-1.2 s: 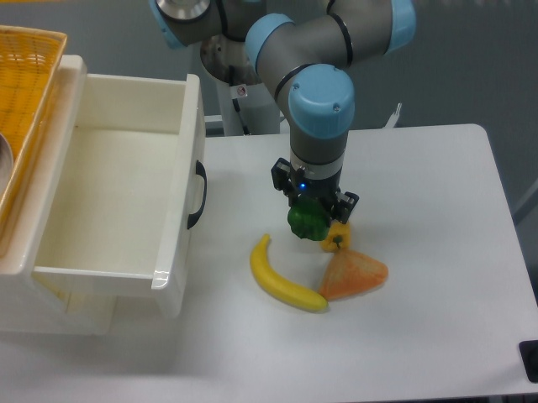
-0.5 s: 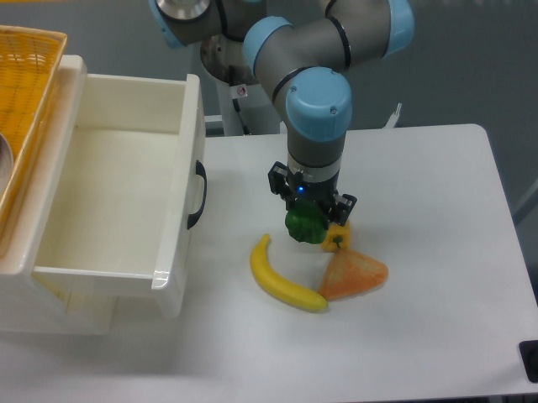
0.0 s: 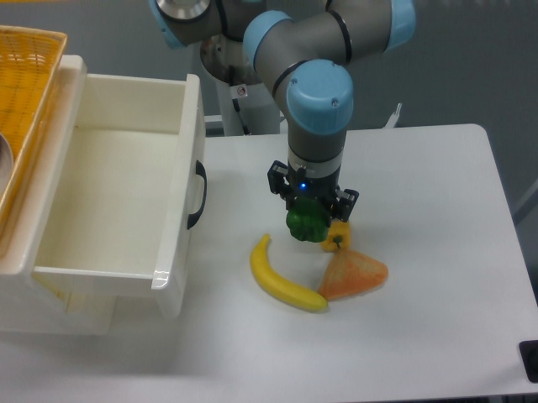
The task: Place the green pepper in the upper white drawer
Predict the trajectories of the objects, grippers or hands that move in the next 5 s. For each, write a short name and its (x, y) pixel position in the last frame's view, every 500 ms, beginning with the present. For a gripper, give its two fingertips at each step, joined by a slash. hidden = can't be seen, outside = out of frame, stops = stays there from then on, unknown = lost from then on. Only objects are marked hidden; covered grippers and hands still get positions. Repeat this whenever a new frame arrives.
green pepper: (308, 220) (298, 196) (269, 151) (241, 134) (216, 132) (185, 135) (162, 142) (148, 150) (138, 156) (136, 171) (144, 207)
gripper: (326, 221)/(297, 209) (315, 199)/(285, 188) (285, 149)/(253, 139) (258, 134)/(224, 125) (234, 132)/(198, 122) (200, 135)/(164, 123) (176, 146)/(141, 133) (164, 155)/(130, 141) (155, 161)/(120, 146) (154, 166)/(113, 148) (157, 165)/(107, 142)

